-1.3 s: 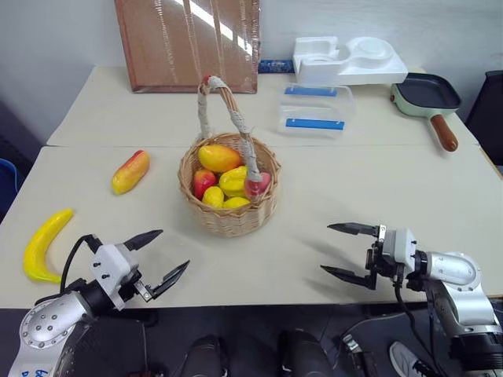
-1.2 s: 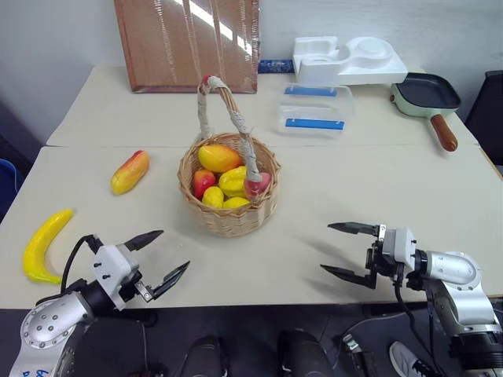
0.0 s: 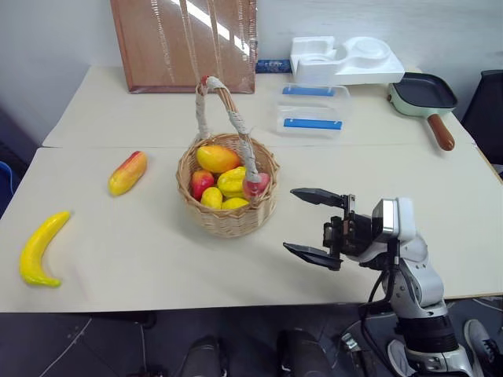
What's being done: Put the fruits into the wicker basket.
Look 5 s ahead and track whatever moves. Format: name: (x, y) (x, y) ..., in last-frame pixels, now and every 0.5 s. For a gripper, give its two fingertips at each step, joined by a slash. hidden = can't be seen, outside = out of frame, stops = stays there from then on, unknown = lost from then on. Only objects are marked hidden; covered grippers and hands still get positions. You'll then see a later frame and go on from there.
yellow banana: (37, 249) (34, 250) (31, 256) (112, 167) (174, 141) (198, 167) (207, 175) (207, 175) (201, 175) (204, 174) (206, 174)
long red-yellow mango: (127, 173) (126, 173) (116, 176) (120, 175) (123, 174) (116, 178) (122, 175) (124, 174) (124, 172) (152, 162) (192, 156)
wicker basket: (227, 176) (226, 176) (218, 177) (221, 176) (222, 176) (216, 177) (221, 176) (222, 176) (216, 177) (219, 176) (222, 175)
left gripper: outside (16, 238)/(24, 232) (32, 252)/(41, 253) (108, 161)/(124, 171) (169, 130)/(185, 143) (164, 148)/(179, 161) (69, 215)/(79, 217) (66, 199)/(87, 202) (114, 165)/(138, 177) (147, 157)/(164, 176) (187, 152)/(200, 176)
right gripper: (290, 191)/(283, 243) (281, 197)/(274, 251) (284, 200)/(276, 252) (302, 195)/(289, 242) (311, 185)/(293, 230) (311, 180)/(291, 225) (300, 180)/(285, 226) (305, 176)/(289, 223) (322, 159)/(306, 207) (317, 145)/(304, 194) (310, 136)/(300, 185)

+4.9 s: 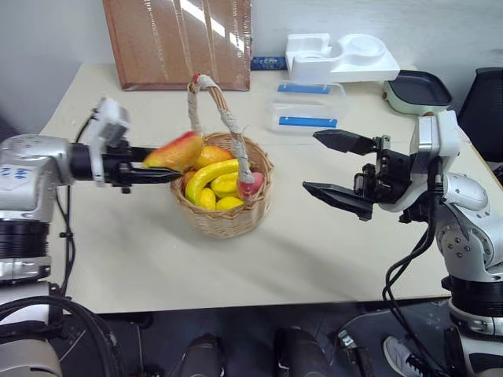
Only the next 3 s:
yellow banana: (206, 174) (205, 174) (204, 174) (203, 173) (231, 168) (303, 158) (374, 148)
long red-yellow mango: (174, 154) (202, 172) (208, 184) (207, 184) (235, 180) (305, 168) (376, 156)
wicker basket: (222, 175) (220, 176) (217, 176) (216, 176) (243, 171) (313, 160) (383, 149)
left gripper: (173, 150)/(184, 174) (154, 168)/(166, 201) (133, 181)/(144, 223) (143, 186)/(153, 232) (155, 189)/(164, 234) (160, 188)/(169, 230) (164, 186)/(174, 225)
right gripper: (312, 134)/(303, 184) (284, 157)/(266, 197) (256, 168)/(232, 199) (240, 167)/(223, 186) (263, 173)/(257, 180) (339, 166)/(323, 175) (415, 159)/(389, 170)

